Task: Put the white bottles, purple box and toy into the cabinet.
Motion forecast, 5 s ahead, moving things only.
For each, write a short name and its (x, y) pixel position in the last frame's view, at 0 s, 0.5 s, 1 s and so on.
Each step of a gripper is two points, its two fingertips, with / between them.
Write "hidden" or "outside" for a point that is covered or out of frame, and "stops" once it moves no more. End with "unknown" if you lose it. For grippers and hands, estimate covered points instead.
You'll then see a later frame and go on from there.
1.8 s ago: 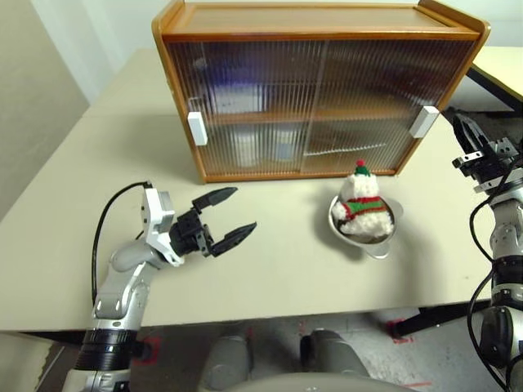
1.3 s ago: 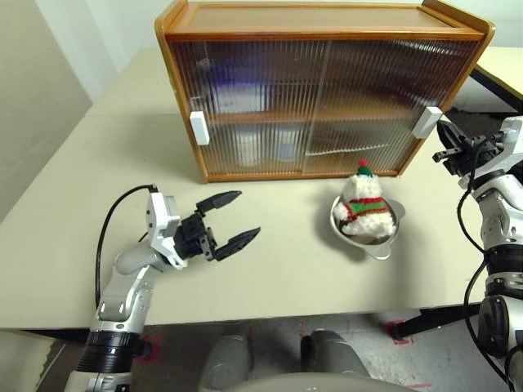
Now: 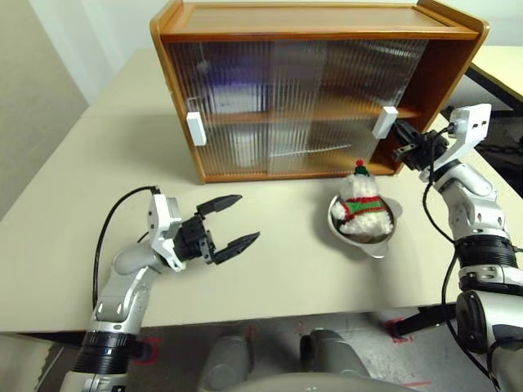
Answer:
ribbed glass sliding door: (335, 104) (298, 104) (270, 105) stops
white plush snowman toy: (364, 206) (364, 206) (364, 206) (364, 206) (364, 206) (365, 206) (370, 210) (375, 194) (388, 138) (402, 92) (398, 85)
left gripper: (242, 196)/(260, 233) (243, 192)/(261, 227) (241, 180)/(261, 213) (239, 174)/(261, 206) (239, 174)/(261, 207) (240, 174)/(261, 207) (240, 172)/(261, 206) (239, 171)/(261, 204) stops
right gripper: (391, 123)/(395, 120) (357, 123)/(360, 120) (329, 123)/(331, 120) (323, 126)/(325, 122) (353, 174)/(363, 166) (367, 205)/(382, 195) (364, 209)/(375, 202) (366, 193)/(373, 188) (384, 136)/(389, 133) (405, 91)/(409, 87) (409, 85)/(413, 80)

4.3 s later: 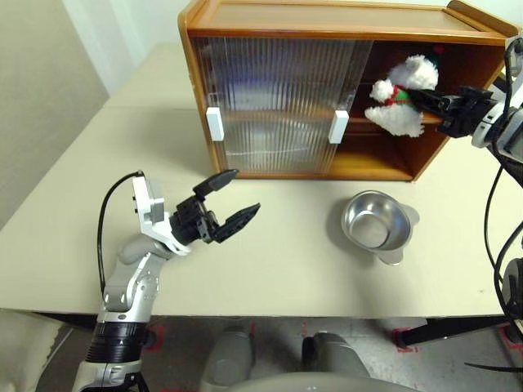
white plush snowman toy: (404, 95) (399, 88) (395, 81) (391, 75) stops
steel bowl with handles: (373, 224) (373, 224) (373, 224) (373, 224) (373, 224) (373, 224) (373, 224) (370, 217) (379, 182) (391, 165) (366, 155)
right gripper: (403, 93)/(407, 90) (407, 87)/(412, 83) (411, 81)/(416, 76) (411, 102)/(425, 89) (424, 164)/(432, 162) (416, 194)/(422, 194) (400, 207)/(412, 222) (396, 191)/(400, 197) (413, 164)/(414, 170) (428, 158)/(427, 164) (401, 150)/(399, 156)

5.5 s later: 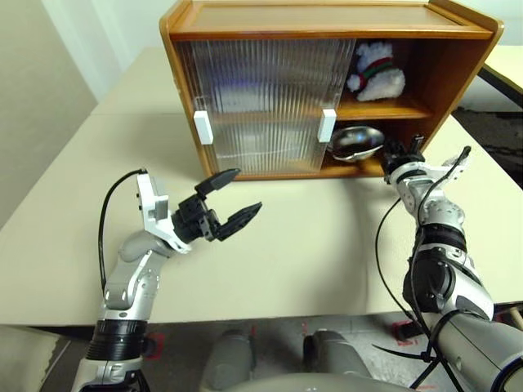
ribbed glass sliding door: (270, 105) (270, 105) (270, 105) (270, 105) (270, 105) (270, 105) (275, 105) (302, 105) (329, 105) (346, 105) (364, 105)
right gripper: (387, 139)/(384, 145) (378, 137)/(375, 143) (384, 131)/(377, 146) (387, 163)/(385, 185) (355, 148)/(355, 160) (323, 133)/(325, 134) (317, 120)/(320, 117) (336, 114)/(340, 111) (365, 112)/(369, 108) (382, 111)/(387, 107) (402, 109)/(406, 106)

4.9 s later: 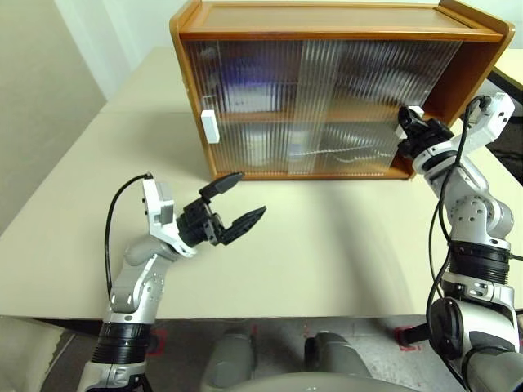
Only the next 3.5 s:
ribbed glass sliding door: (362, 105) (375, 105) (391, 106) stops
left gripper: (244, 173)/(266, 207) (246, 173)/(268, 207) (246, 175)/(267, 207) (239, 173)/(262, 205) (192, 172)/(220, 193) (130, 177)/(165, 180) (135, 176)/(170, 179) (140, 166)/(177, 167)
right gripper: (399, 109)/(403, 106) (415, 107)/(420, 103) (434, 104)/(438, 101) (406, 95)/(411, 92) (412, 146)/(427, 141) (440, 180)/(464, 180) (452, 180)/(476, 181) (458, 178)/(482, 181)

